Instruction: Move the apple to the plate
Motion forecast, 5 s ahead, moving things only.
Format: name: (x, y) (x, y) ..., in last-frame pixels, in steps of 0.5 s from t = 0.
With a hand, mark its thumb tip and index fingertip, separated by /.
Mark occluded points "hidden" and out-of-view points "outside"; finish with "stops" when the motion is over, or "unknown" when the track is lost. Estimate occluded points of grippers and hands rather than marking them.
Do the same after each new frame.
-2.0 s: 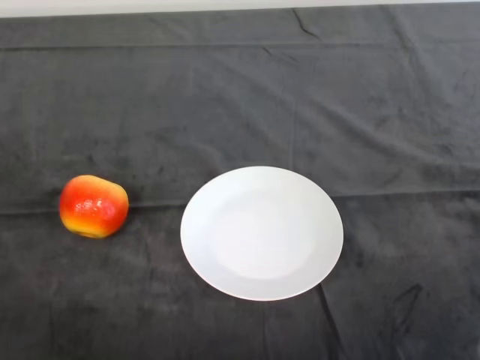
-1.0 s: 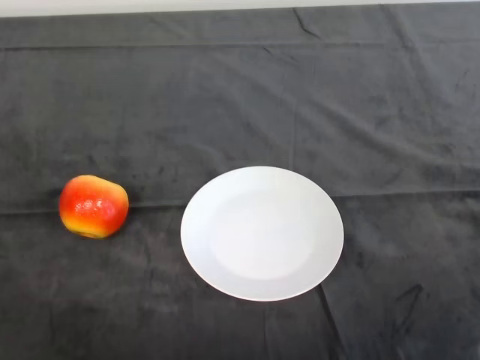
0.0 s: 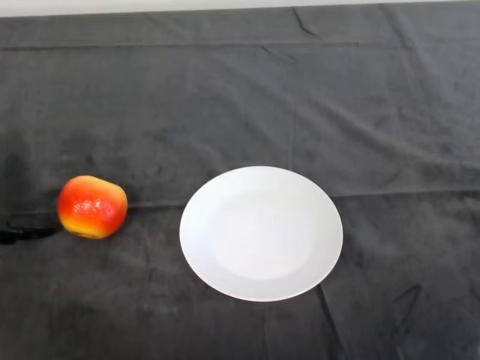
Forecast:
red and yellow apple: (94, 206) (106, 205) (145, 193) (149, 204) (149, 204) (149, 204) (136, 197) (127, 170) (159, 170) (191, 184) (223, 199)
black robot hand: (56, 231)/(0, 133) (85, 241)/(8, 130) (126, 219)/(57, 103) (144, 236)/(87, 112) (165, 261)/(127, 132) (169, 261)/(143, 145) (155, 229)/(146, 161) (144, 209)/(136, 130) (174, 207)/(170, 130) (202, 220)/(207, 146) (229, 236)/(244, 162)

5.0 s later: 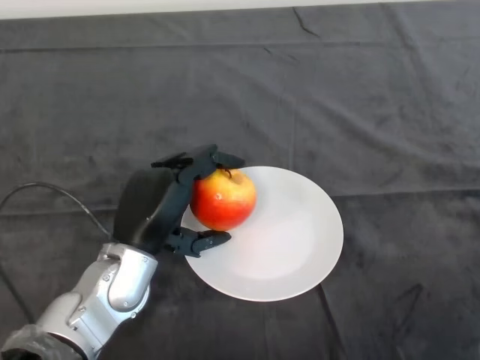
red and yellow apple: (223, 199) (250, 206) (250, 196) (243, 193) (247, 194) (227, 185) (233, 191) (227, 188) (221, 193) (229, 189) (226, 191)
black robot hand: (229, 236)/(244, 162) (248, 244)/(275, 174) (249, 239)/(279, 153) (247, 235)/(274, 112) (241, 235)/(266, 103) (215, 220)/(214, 72) (203, 205)/(182, 53) (158, 186)/(113, 29) (96, 175)/(5, 15) (11, 173)/(0, 22) outside

